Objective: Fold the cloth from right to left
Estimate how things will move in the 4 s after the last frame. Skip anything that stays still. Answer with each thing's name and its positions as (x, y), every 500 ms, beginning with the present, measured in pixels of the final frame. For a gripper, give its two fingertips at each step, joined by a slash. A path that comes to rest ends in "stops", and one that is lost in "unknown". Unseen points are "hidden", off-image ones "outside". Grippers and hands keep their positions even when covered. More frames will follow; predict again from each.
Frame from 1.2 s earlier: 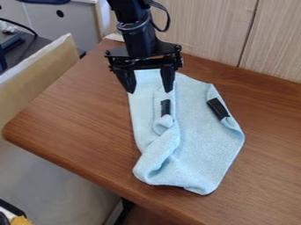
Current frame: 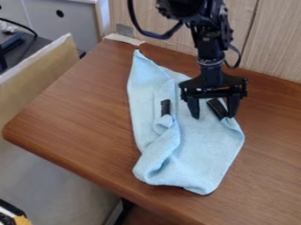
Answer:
light blue cloth: (181, 129) (183, 128) (185, 128) (188, 127) (180, 128) (170, 129) (154, 128) (149, 125) (155, 123)
black robot gripper: (197, 119)/(231, 117) (200, 118)/(227, 117) (204, 117)/(223, 117) (208, 117)/(219, 117) (184, 115)/(193, 114) (152, 112)/(160, 111) (125, 118)/(134, 116) (118, 125)/(133, 123) (111, 124)/(141, 121)

